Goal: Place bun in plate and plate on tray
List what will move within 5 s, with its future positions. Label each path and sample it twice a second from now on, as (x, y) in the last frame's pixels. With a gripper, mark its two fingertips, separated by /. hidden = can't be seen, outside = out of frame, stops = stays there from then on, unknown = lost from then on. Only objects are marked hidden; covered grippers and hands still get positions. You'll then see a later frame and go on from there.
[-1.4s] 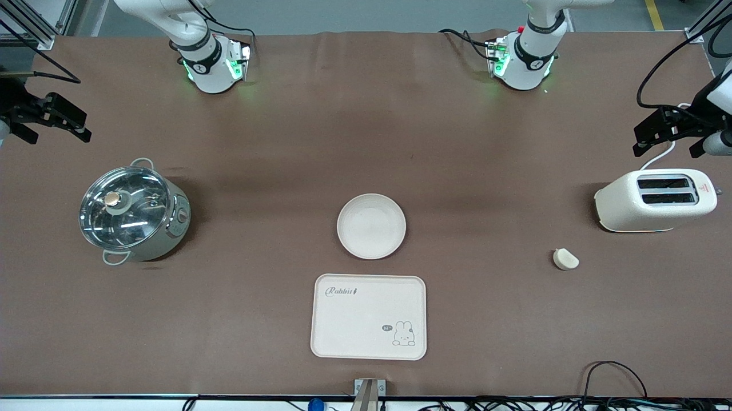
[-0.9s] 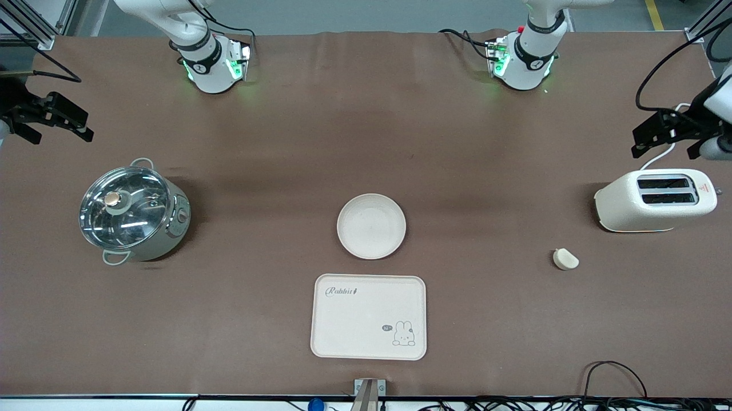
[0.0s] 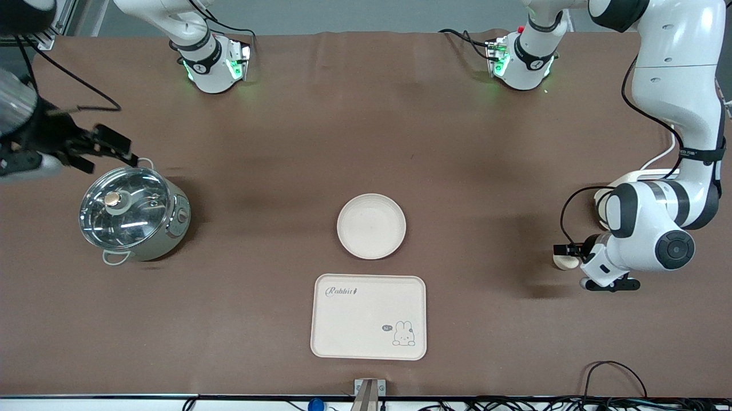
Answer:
small white bun: (565, 259) (565, 259) (565, 259) (553, 256) (479, 239) (437, 236) (403, 236) (388, 239) (386, 266) (383, 297) (376, 315)
round cream plate: (372, 226) (372, 226) (372, 226) (372, 226) (372, 226) (372, 227) (373, 229) (374, 230) (372, 255) (369, 285) (363, 304)
robot's left gripper: (557, 250)/(588, 249) (557, 261)/(588, 260) (555, 261)/(582, 260) (557, 262)/(565, 262) (481, 245)/(488, 245) (392, 230)/(399, 229) (372, 232)/(394, 229) (403, 240)/(435, 238) (530, 252)/(570, 258) (599, 195)/(649, 201) (610, 165)/(663, 169)
robot's right gripper: (95, 169)/(135, 163) (178, 215)/(213, 210) (252, 218)/(284, 216) (301, 212)/(331, 213) (318, 216)/(346, 219) (333, 223)/(349, 224) (341, 227)/(342, 227) (341, 227)/(343, 227) (346, 243)/(347, 243) (334, 276)/(335, 276) (325, 302)/(326, 302)

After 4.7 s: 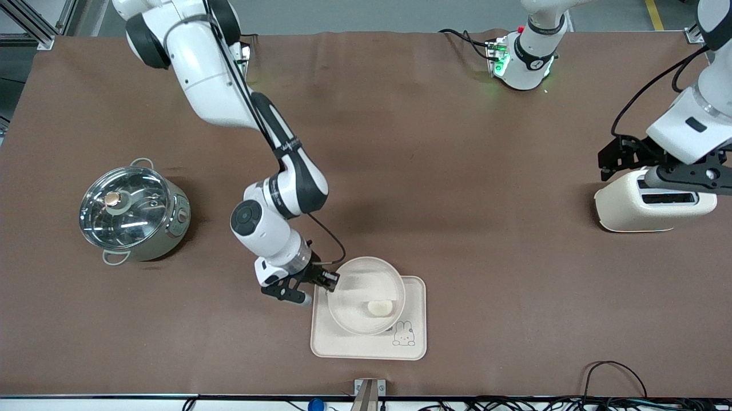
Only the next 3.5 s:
small white bun: (380, 307) (374, 319) (377, 323) stops
round cream plate: (366, 296) (361, 308) (362, 312) stops
robot's left gripper: (605, 178)/(658, 184) (617, 165)/(669, 168) (614, 164)/(666, 168) (626, 166)/(679, 169) (653, 172)/(706, 170) (637, 171)/(687, 172) stops
robot's right gripper: (331, 288)/(332, 288) (326, 303)/(327, 304) (326, 304)/(330, 305) (317, 304)/(337, 308) (286, 286)/(316, 289) (174, 226)/(214, 226) (75, 147)/(121, 146) (17, 111)/(63, 112)

